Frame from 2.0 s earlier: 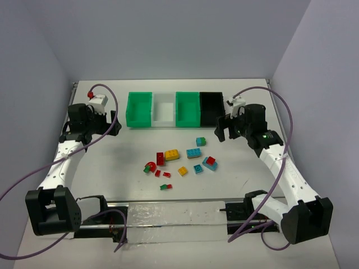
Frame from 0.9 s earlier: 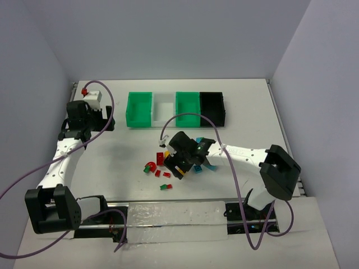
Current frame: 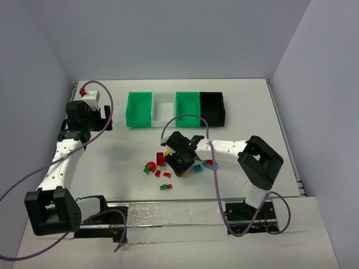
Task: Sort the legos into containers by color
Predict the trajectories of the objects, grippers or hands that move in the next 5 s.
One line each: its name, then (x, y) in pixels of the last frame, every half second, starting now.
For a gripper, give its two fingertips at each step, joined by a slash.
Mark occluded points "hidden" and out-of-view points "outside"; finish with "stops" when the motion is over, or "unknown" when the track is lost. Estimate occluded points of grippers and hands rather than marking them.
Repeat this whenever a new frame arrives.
small yellow square brick: (183, 172) (183, 170) hidden (216, 102) (214, 105) (212, 107) (211, 107) (211, 107) (211, 107) hidden hidden
large rounded yellow brick: (172, 155) (172, 155) (172, 155) (172, 155) (172, 155) (172, 155) (172, 155) (172, 155) (173, 156) (171, 134) (170, 129)
robot's left gripper: (93, 120)/(111, 121) (93, 120)/(112, 121) (98, 120)/(116, 122) (99, 119)/(117, 121) (101, 117)/(119, 120) (115, 119)/(129, 125) (115, 120)/(127, 126) (114, 121)/(126, 127) (113, 122)/(126, 128) (123, 120)/(132, 127) (151, 126)/(155, 132)
robot's right gripper: (177, 175)/(184, 169) (178, 167)/(183, 162) (209, 107)/(216, 105) (212, 100)/(219, 98) (202, 102)/(217, 94) (179, 149)/(175, 132) (174, 159)/(169, 144) (172, 161)/(167, 147) (171, 157)/(169, 151) (174, 124)/(175, 120) (168, 126)/(169, 125)

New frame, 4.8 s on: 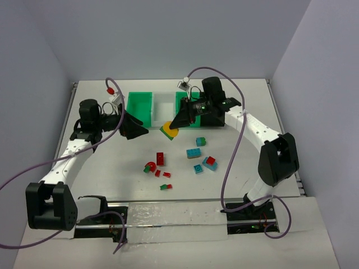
large rounded yellow brick: (171, 129) (168, 127) (168, 126) (168, 126) (181, 117) (202, 101) (212, 101) (212, 109) (212, 112) hidden hidden
flat green plate: (166, 133) (164, 131) (163, 131) (163, 131) (158, 134) (144, 117) (136, 103) (137, 102) (142, 108) stops
robot's left gripper: (143, 123)/(148, 130) (158, 128)/(160, 132) (162, 125)/(163, 128) (163, 127)/(163, 128) (161, 130)/(162, 131) (140, 112)/(144, 114) (130, 99)/(136, 101) (134, 96)/(139, 98) (134, 94)/(143, 97) (134, 92)/(147, 97) (134, 103)/(145, 108)
robot's right gripper: (169, 127)/(171, 125) (167, 125)/(168, 124) (167, 123)/(168, 122) (167, 123)/(167, 122) (174, 119)/(175, 118) (200, 94)/(205, 93) (210, 103)/(216, 102) (205, 101)/(219, 98) (199, 101)/(215, 96) (193, 133)/(202, 121) (188, 154)/(190, 140)

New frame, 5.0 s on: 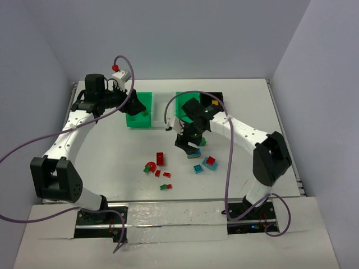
long blue brick: (194, 152) (194, 152) (191, 149) (179, 135) (172, 132) (170, 132) (177, 124) (186, 110) hidden hidden (188, 109)
yellow plate with black stripes: (194, 156) (194, 156) (191, 153) (177, 140) (168, 136) (166, 136) (164, 138) (160, 139) (157, 133) (156, 128) (156, 127)
robot's left gripper: (135, 102)/(146, 107) (134, 105)/(145, 111) (134, 107)/(144, 112) (142, 116)/(149, 123) (159, 123)/(160, 133) (166, 131)/(165, 139) (166, 132)/(166, 135) (156, 137)/(158, 141) (154, 127)/(157, 130) stops
robot's right gripper: (188, 154)/(190, 140) (192, 159)/(193, 146) (194, 156)/(193, 150) (178, 136)/(179, 130) (169, 135)/(169, 131) (168, 135)/(168, 131) (169, 134)/(169, 130) (183, 108)/(187, 105) (185, 104)/(191, 102) (183, 102)/(189, 100) (177, 103)/(191, 98)

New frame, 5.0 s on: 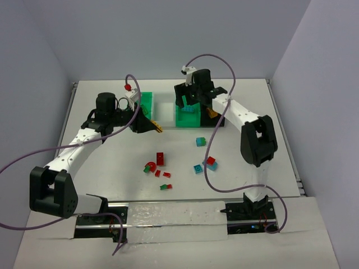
yellow plate with black stripes: (156, 126) (154, 119) (154, 118) (157, 118) (198, 104) (212, 100) (208, 106) stops
robot's left gripper: (154, 124)/(156, 126) (152, 118)/(154, 117) (154, 120)/(155, 119) (152, 121)/(155, 117) (124, 102)/(136, 104) (119, 108)/(134, 110) (119, 107)/(133, 110) (131, 115)/(143, 122) (153, 146)/(166, 155) (151, 152)/(165, 157) (154, 156)/(164, 160)
robot's right gripper: (176, 104)/(190, 98) (158, 130)/(164, 112) (154, 130)/(160, 117) (156, 123)/(159, 117) (207, 106)/(212, 104) (212, 104)/(217, 103) (205, 105)/(218, 101) (205, 131)/(214, 124) (211, 142)/(222, 134) (212, 140)/(223, 133) (213, 139)/(224, 133)

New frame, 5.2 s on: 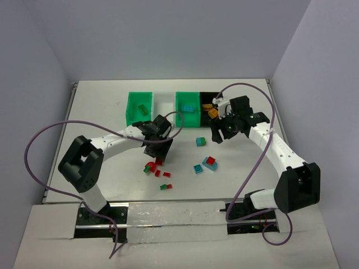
large red brick: (160, 159) (160, 154) (163, 148) (163, 145) (161, 140) (159, 113) (160, 106) (165, 108) (169, 109) stops
green brick: hidden (165, 154) (168, 149) (170, 146) (169, 144) (182, 139) (188, 133) (185, 128) (175, 121) (169, 118) (165, 117)
robot's left gripper: (155, 157)/(164, 160) (157, 157)/(163, 159) (163, 140)/(165, 144) (166, 143)/(167, 147) (165, 140)/(165, 144) (150, 103)/(153, 105) (160, 101)/(165, 102) (159, 98)/(169, 102) (160, 113)/(166, 122) (163, 118)/(170, 127) (166, 113)/(171, 119)
robot's right gripper: (213, 139)/(224, 133) (211, 139)/(222, 132) (186, 140)/(190, 130) (171, 149)/(170, 139) (169, 146)/(169, 141) (185, 143)/(187, 139) (187, 133)/(191, 129) (188, 129)/(192, 125) (174, 120)/(178, 120) (169, 115)/(172, 118) (167, 115)/(169, 119)

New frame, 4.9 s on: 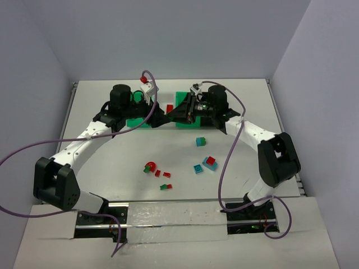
green brick: (168, 117) (148, 116) hidden hidden (141, 115) stops
small blue square brick: (198, 169) (198, 169) (198, 169) (198, 169) (198, 169) (198, 170) (198, 170) (194, 150) (187, 106) (185, 109) (185, 112)
robot's left gripper: (165, 113)/(171, 120) (164, 118)/(166, 121) (126, 112)/(130, 113) (127, 109)/(130, 109) (129, 105)/(138, 107) (131, 101)/(145, 104) (131, 96)/(144, 100) (131, 99)/(144, 102) (130, 101)/(143, 104) (130, 101)/(143, 105) (134, 103)/(146, 107)
robot's right gripper: (167, 115)/(169, 119) (167, 112)/(171, 122) (191, 111)/(202, 112) (202, 136)/(215, 127) (198, 151)/(204, 138) (200, 174)/(199, 159) (197, 177)/(195, 165) (189, 159)/(189, 152) (182, 108)/(186, 103) (181, 115)/(190, 104) (197, 137)/(197, 125)

